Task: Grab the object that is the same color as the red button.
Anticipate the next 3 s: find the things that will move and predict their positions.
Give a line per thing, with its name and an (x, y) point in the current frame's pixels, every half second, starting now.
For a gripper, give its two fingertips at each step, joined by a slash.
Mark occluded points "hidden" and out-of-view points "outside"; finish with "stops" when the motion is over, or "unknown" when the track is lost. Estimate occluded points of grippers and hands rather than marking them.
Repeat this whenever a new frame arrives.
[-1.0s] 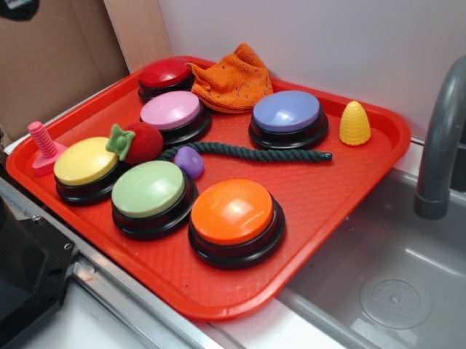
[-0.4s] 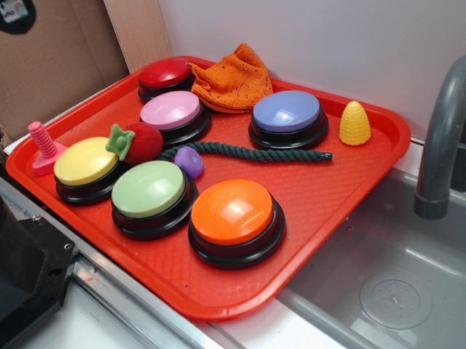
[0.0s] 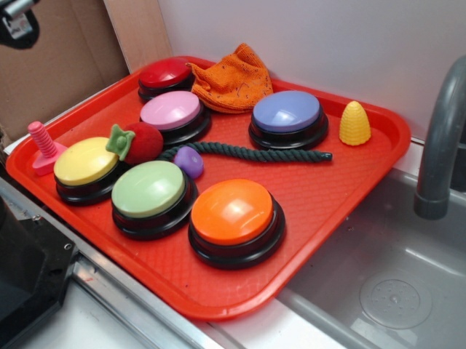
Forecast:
robot's right gripper: outside/(28, 47) (9, 64)/(42, 76) (36, 95)/(68, 106) (84, 116)/(118, 128) (116, 133)/(150, 144) (134, 137)/(167, 152) (139, 142)/(163, 152)

